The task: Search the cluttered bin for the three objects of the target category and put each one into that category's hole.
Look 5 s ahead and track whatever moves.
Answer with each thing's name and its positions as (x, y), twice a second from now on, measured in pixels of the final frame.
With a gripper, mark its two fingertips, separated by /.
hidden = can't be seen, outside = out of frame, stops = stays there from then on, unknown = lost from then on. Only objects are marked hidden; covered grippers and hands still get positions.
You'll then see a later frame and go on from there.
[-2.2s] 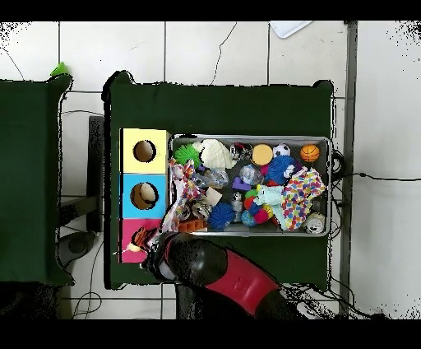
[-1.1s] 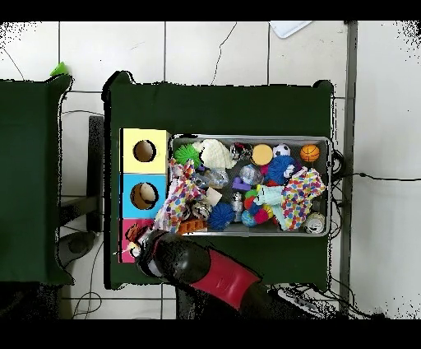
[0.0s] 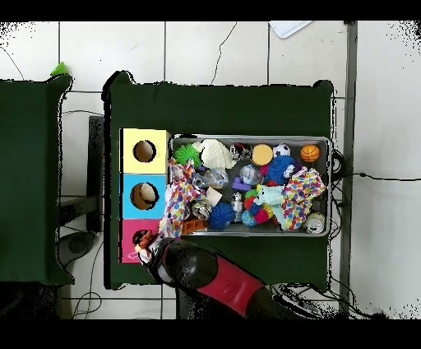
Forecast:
gripper: (156, 244)/(156, 245) (156, 244)/(156, 244) (155, 243)/(156, 243) (154, 242)/(155, 243) (154, 242)/(155, 243) (153, 241)/(154, 242) (153, 241)/(154, 241) (153, 240)/(154, 241) (153, 240)/(154, 241) (153, 239)/(154, 240) (148, 233)/(157, 241)

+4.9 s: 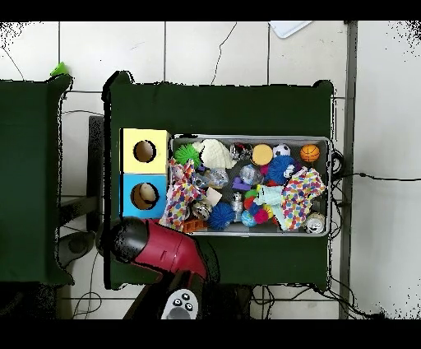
colourful polka-dot cloth: (180, 198) (180, 198) (181, 198) (182, 198) (183, 199) (183, 200) (184, 200) (183, 200) (183, 203) (182, 209) (182, 208)
gripper: (149, 234)/(156, 240) (148, 233)/(157, 241) (148, 233)/(158, 241) (157, 234)/(166, 243) (158, 234)/(168, 243) (158, 235)/(168, 243) (171, 236)/(180, 246) (173, 225)/(181, 235) (161, 227)/(169, 237) (138, 242)/(147, 253) (141, 249)/(150, 258)

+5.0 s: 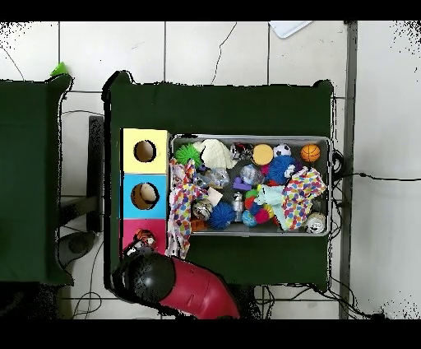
gripper: (141, 249)/(150, 258) (150, 249)/(150, 249) (157, 237)/(157, 237) (164, 224)/(164, 224) (161, 230)/(161, 230) (158, 235)/(158, 235) (141, 241)/(141, 241) (138, 245)/(138, 245) (140, 250)/(140, 250) (143, 255)/(143, 255) (144, 264)/(144, 264)

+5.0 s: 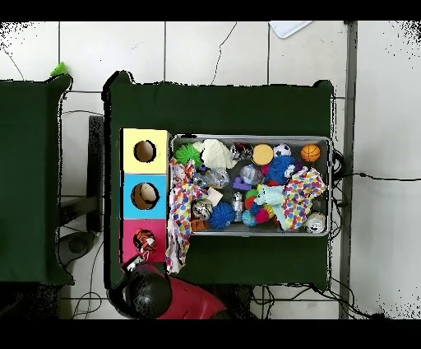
gripper: (144, 265)/(144, 265) (141, 262)/(141, 262) (139, 265)/(139, 265) (143, 267)/(143, 267) (148, 266)/(148, 266) (148, 262)/(148, 262) (151, 253)/(151, 253) (157, 245)/(157, 245) (158, 242)/(158, 242) (157, 243)/(157, 243) (153, 237)/(153, 237)

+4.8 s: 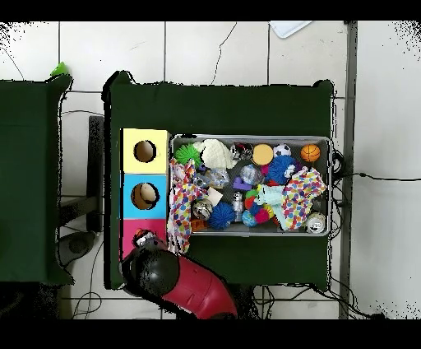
gripper: (155, 242)/(155, 242) (150, 230)/(150, 230) (147, 228)/(147, 228) (146, 236)/(146, 236) (147, 235)/(147, 235) (147, 234)/(147, 234) (152, 234)/(152, 234) (153, 234)/(153, 234) (144, 248)/(144, 248) (146, 265)/(146, 265) (167, 259)/(167, 259)

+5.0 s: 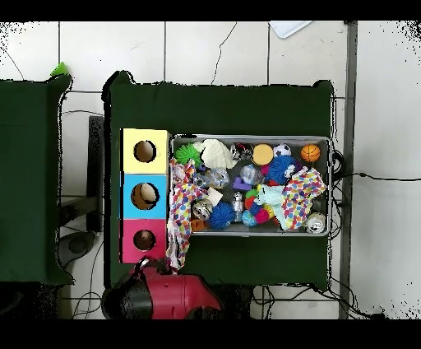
gripper: (166, 260)/(166, 260) (182, 250)/(182, 250) (196, 247)/(196, 247) (205, 244)/(205, 244) (226, 246)/(226, 246) (241, 260)/(241, 260) (253, 273)/(253, 273) (257, 283)/(257, 283) (263, 287)/(263, 287) (270, 286)/(270, 286) (275, 283)/(275, 283)

